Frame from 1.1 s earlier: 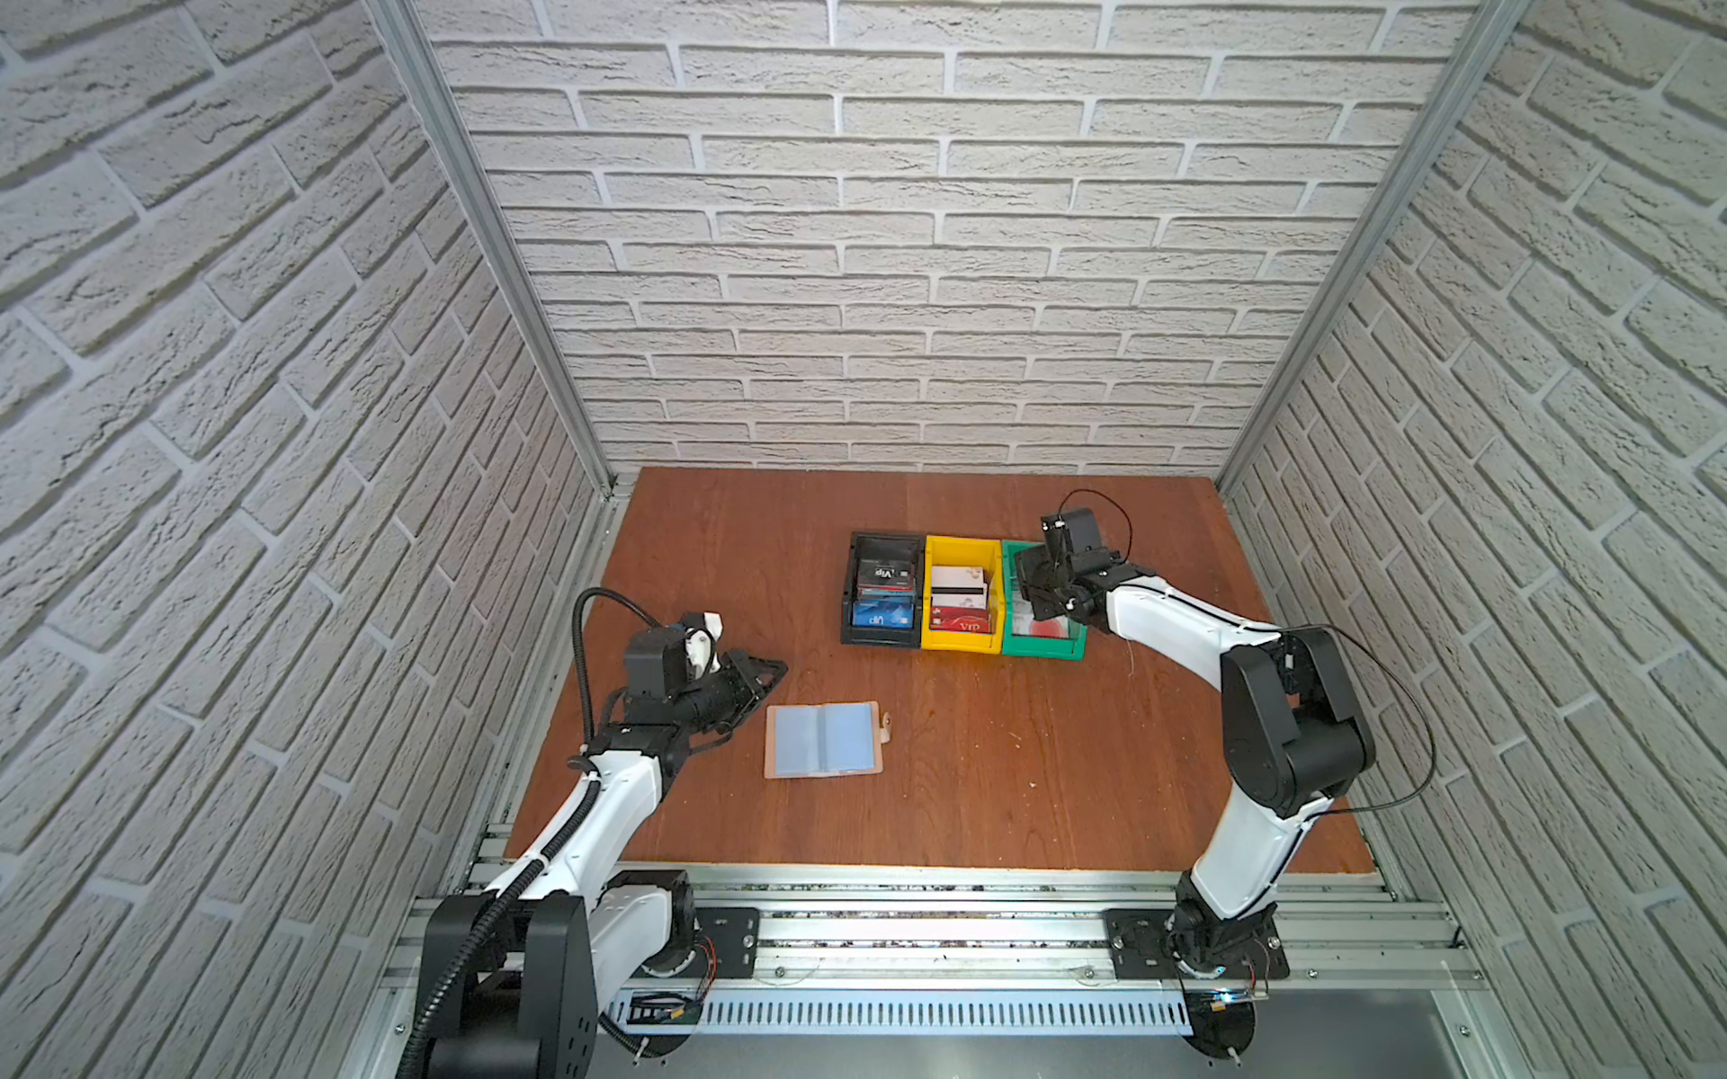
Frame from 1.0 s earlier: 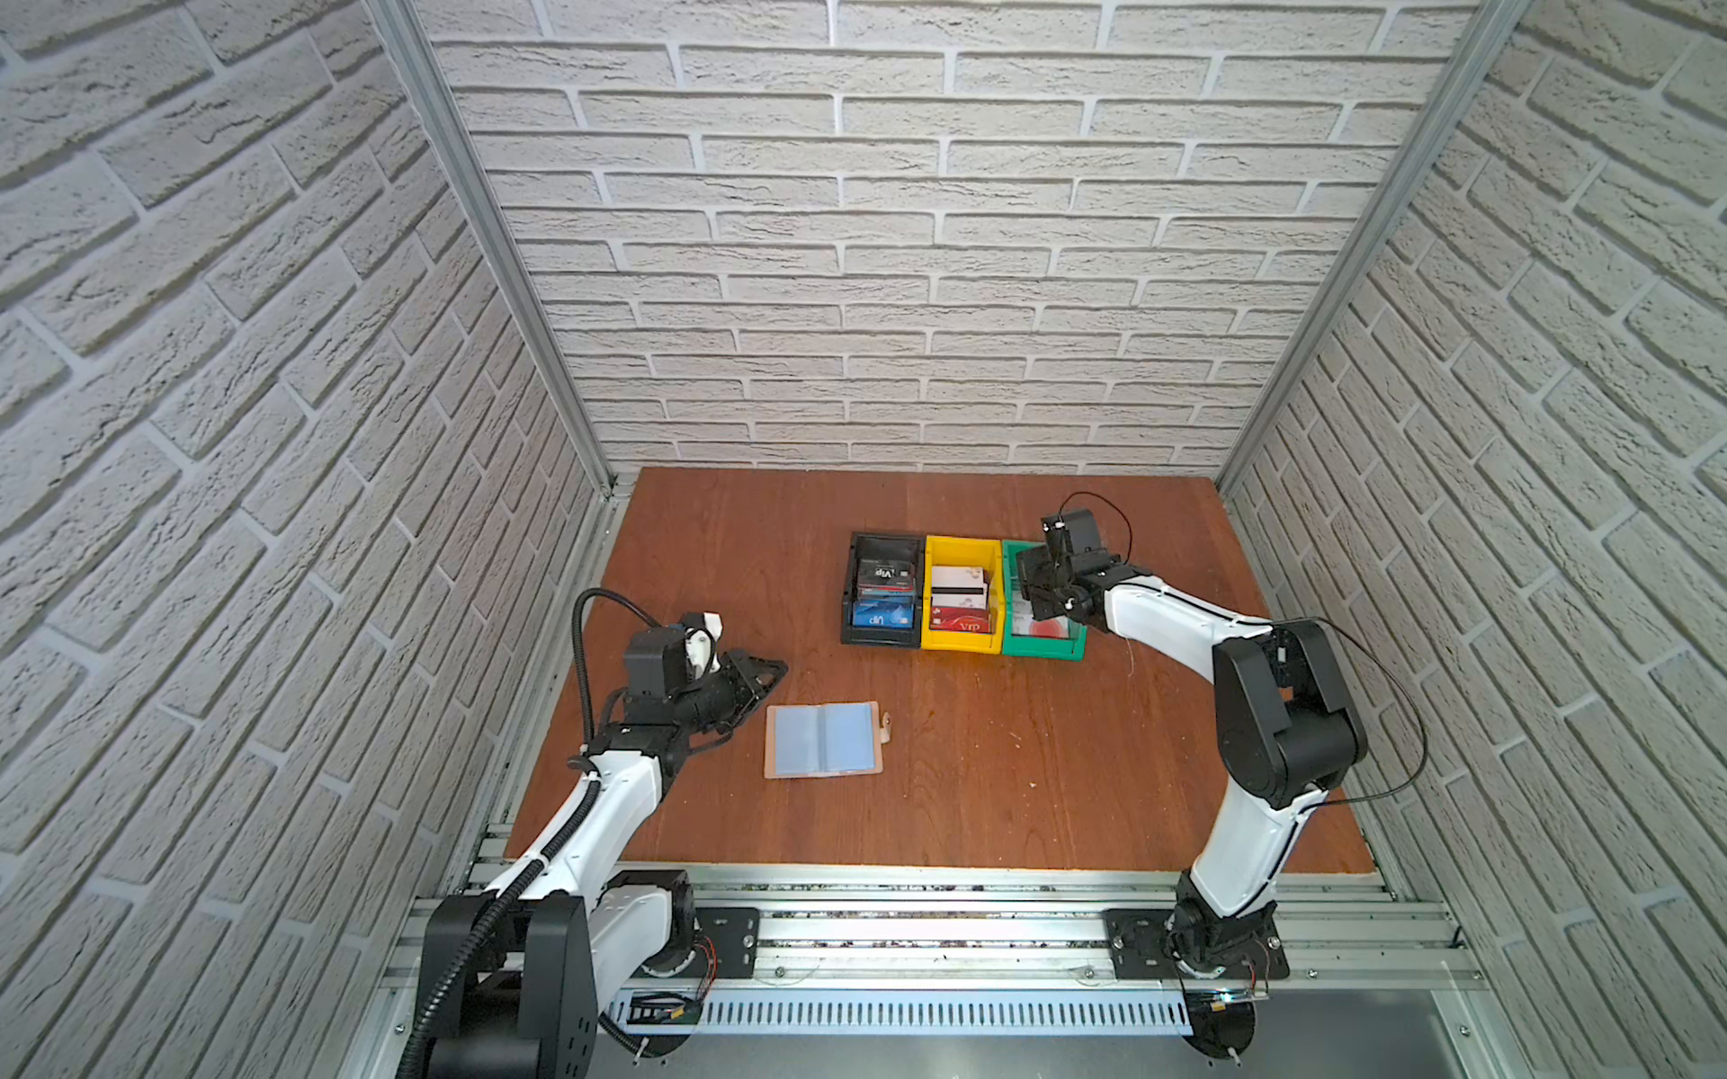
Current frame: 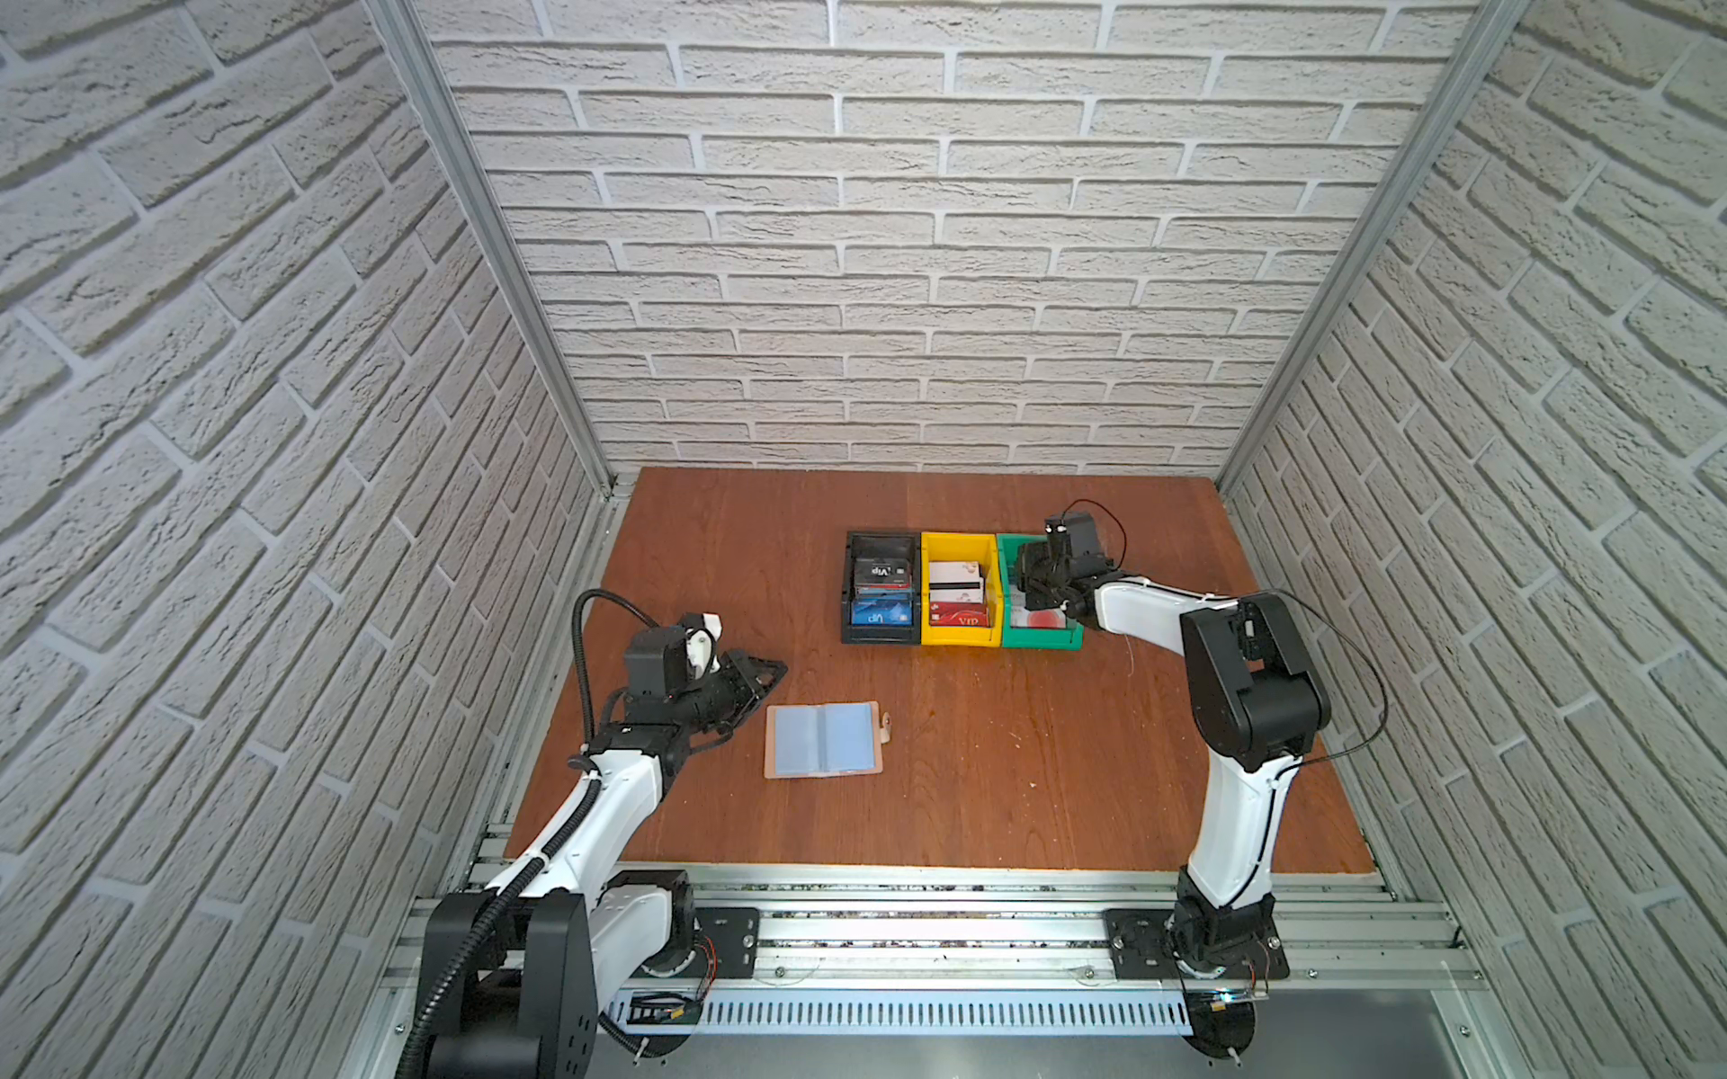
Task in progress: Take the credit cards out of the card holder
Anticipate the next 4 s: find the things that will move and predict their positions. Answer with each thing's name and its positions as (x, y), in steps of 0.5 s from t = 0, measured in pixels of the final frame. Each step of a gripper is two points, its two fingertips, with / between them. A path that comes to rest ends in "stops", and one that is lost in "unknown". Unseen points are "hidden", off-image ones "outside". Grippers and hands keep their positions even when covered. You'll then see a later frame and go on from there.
robot's left gripper: (782, 670)/(785, 667) (784, 672)/(786, 668) (784, 672)/(788, 669) (769, 657)/(784, 642) (717, 628)/(762, 600) (658, 630)/(721, 620) (654, 644)/(716, 638) (655, 626)/(716, 620) (656, 628)/(717, 623)
robot's right gripper: (1017, 562)/(1017, 567) (1017, 548)/(1018, 573) (1026, 554)/(1030, 582) (1057, 499)/(1067, 511) (1129, 599)/(1155, 602) (1103, 629)/(1135, 628) (1093, 634)/(1133, 633) stops

